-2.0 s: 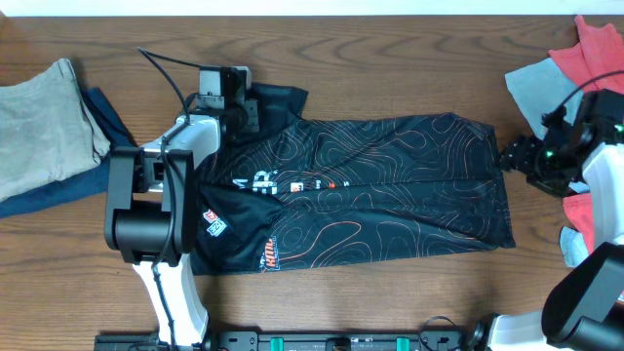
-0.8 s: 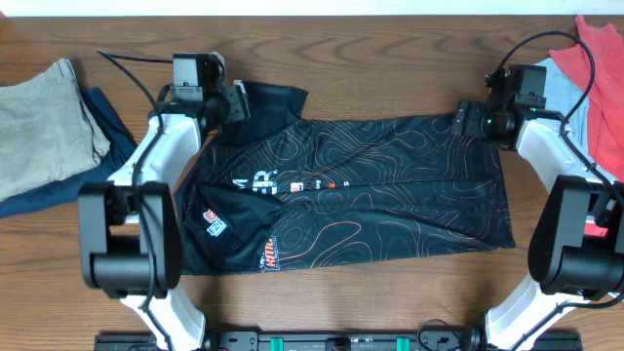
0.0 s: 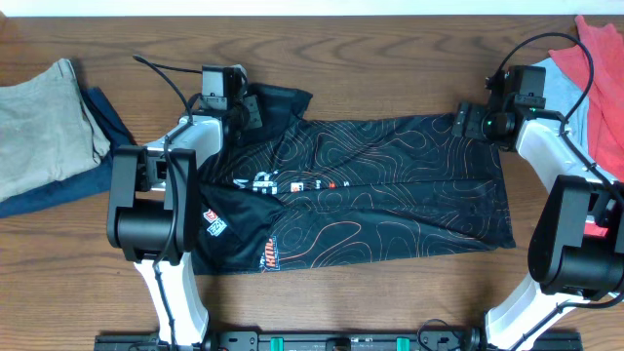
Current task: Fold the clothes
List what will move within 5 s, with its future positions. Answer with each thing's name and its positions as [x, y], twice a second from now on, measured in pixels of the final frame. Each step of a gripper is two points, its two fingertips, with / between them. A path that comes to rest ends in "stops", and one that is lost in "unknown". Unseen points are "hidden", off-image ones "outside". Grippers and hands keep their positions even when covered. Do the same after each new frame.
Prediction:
black patterned jersey: [341, 188] [341, 188] [341, 188] [341, 188] [341, 188] [340, 193] [337, 207] [335, 220] [333, 225] stops
robot's left gripper: [253, 111]/[254, 110] [244, 105]/[245, 105] [244, 120]/[245, 119] [244, 123]/[245, 123] [244, 123]/[245, 123] [234, 125]/[236, 124] [206, 167]/[207, 167] [204, 206]/[205, 205] [198, 228]/[205, 226] [194, 218]/[212, 212] [235, 175]/[258, 170]
robot's right gripper: [454, 119]/[491, 128] [458, 114]/[494, 121] [455, 126]/[487, 134] [469, 130]/[481, 133] [478, 133]/[478, 133] [491, 135]/[491, 135] [516, 186]/[516, 186] [522, 203]/[522, 203] [518, 212]/[533, 217] [506, 204]/[544, 218] [501, 201]/[541, 217]

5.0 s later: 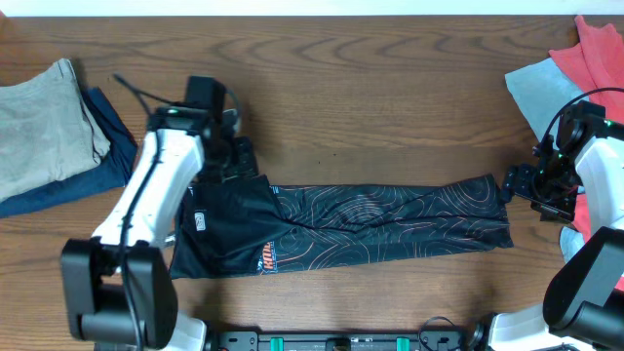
black patterned jersey: [333, 225] [333, 225] [333, 225] [333, 225] [333, 225] [333, 225] [333, 225] [343, 225] [355, 225] stops
robot's left gripper: [235, 175]/[258, 170] [250, 181]/[272, 177] [261, 181]/[262, 181] [253, 207]/[254, 207] [270, 208]/[272, 208] [265, 190]/[287, 188] [217, 173]/[239, 165] [210, 175]/[232, 166] stops
robot's right gripper: [501, 201]/[541, 217] [500, 201]/[541, 217] [500, 201]/[540, 217] [501, 201]/[540, 217] [500, 201]/[540, 217] [500, 201]/[542, 217] [482, 214]/[523, 226] [477, 223]/[511, 230] [491, 225]/[491, 225] [542, 194]/[542, 194] [491, 188]/[491, 188]

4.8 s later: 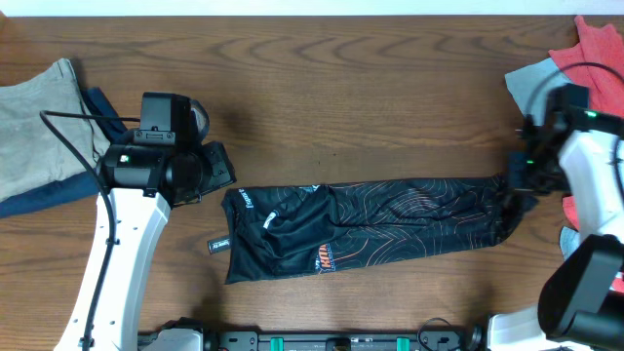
black patterned jersey: [363, 224] [353, 226] [347, 226] [347, 226] [347, 226] [347, 226] [349, 226] [350, 226] [295, 215] [300, 215] [324, 217]
robot's left gripper: [210, 176]/[232, 168] [210, 176]/[232, 168] [210, 176]/[232, 168] [208, 179]/[234, 169] [206, 193]/[238, 181] [221, 231]/[252, 220] [234, 234]/[261, 223] [256, 230]/[256, 230] [191, 192]/[192, 191] [271, 189]/[272, 189] [359, 207]/[374, 207]
robot's right gripper: [520, 190]/[520, 190] [443, 193]/[443, 193] [418, 205]/[423, 203] [400, 213]/[429, 202] [401, 208]/[431, 200] [404, 207]/[436, 200] [405, 207]/[437, 200] [410, 208]/[440, 201] [452, 196]/[487, 195] [466, 196]/[503, 196] [463, 197]/[499, 197]

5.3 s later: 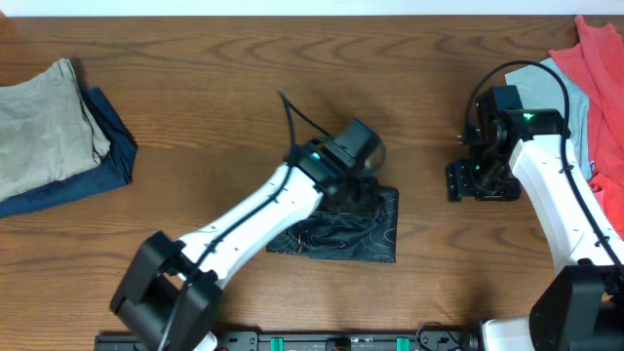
robot's left gripper: [354, 205]/[377, 207] [236, 169]/[261, 159] [221, 172]/[249, 159] [221, 172]/[249, 159] [221, 172]/[249, 159] [221, 174]/[249, 161] [221, 175]/[248, 161] [221, 175]/[248, 162] [227, 179]/[256, 167] [258, 200]/[286, 193] [283, 201]/[313, 199]
robot's right gripper: [449, 197]/[484, 197] [377, 211]/[401, 198] [357, 230]/[372, 218] [359, 229]/[379, 219] [347, 227]/[369, 223] [352, 225]/[370, 224] [365, 228]/[365, 228] [402, 200]/[417, 201] [394, 210]/[412, 210] [369, 228]/[383, 222] [385, 235]/[385, 235]

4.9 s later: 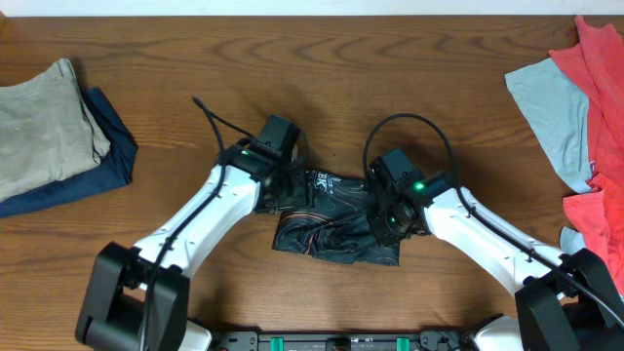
black patterned jersey: [339, 217] [369, 232] [369, 232] [369, 232] [369, 232] [371, 232] [381, 234] [381, 235] [380, 237] [380, 237] [374, 228]
robot's left gripper: [282, 200]/[313, 198] [286, 199]/[316, 197] [296, 195]/[325, 193] [316, 188]/[348, 189] [322, 190]/[353, 192] [317, 191]/[348, 194] [312, 189]/[343, 192] [304, 189]/[337, 190] [303, 187]/[341, 187] [326, 204]/[355, 209] [338, 203]/[341, 204]
robot's right gripper: [382, 232]/[382, 232] [422, 251]/[433, 251] [405, 240]/[418, 240] [399, 238]/[411, 237] [408, 236]/[416, 235] [405, 245]/[405, 245] [451, 264]/[457, 265] [447, 254]/[460, 256] [441, 246]/[456, 249] [441, 247]/[456, 249] [459, 248]/[472, 251]

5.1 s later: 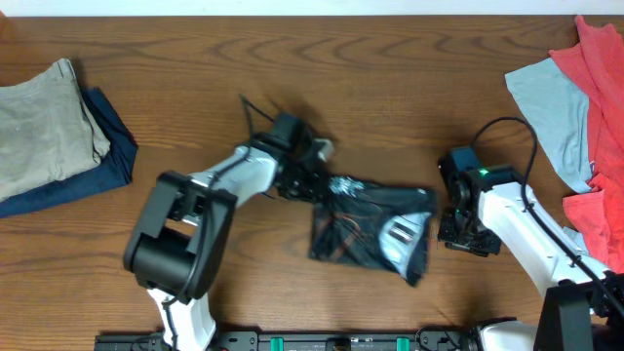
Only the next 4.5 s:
black patterned jersey: [372, 226] [237, 151] [115, 125] [83, 145] stops
robot's left gripper: [325, 192]/[327, 192] [187, 114]/[191, 113] [38, 134]/[41, 131] outside/[5, 150] [10, 159]/[39, 123] [190, 121]/[232, 110] [222, 211]/[267, 209] [199, 205]/[250, 203] [176, 215]/[232, 216] [175, 216]/[232, 215]
robot's right gripper: [461, 247]/[474, 250] [462, 248]/[476, 252] [463, 251]/[477, 254] [463, 251]/[477, 254] [457, 245]/[476, 249] [405, 208]/[445, 215] [423, 194]/[468, 202] [452, 187]/[505, 194] [469, 207]/[526, 212] [469, 208]/[525, 212]

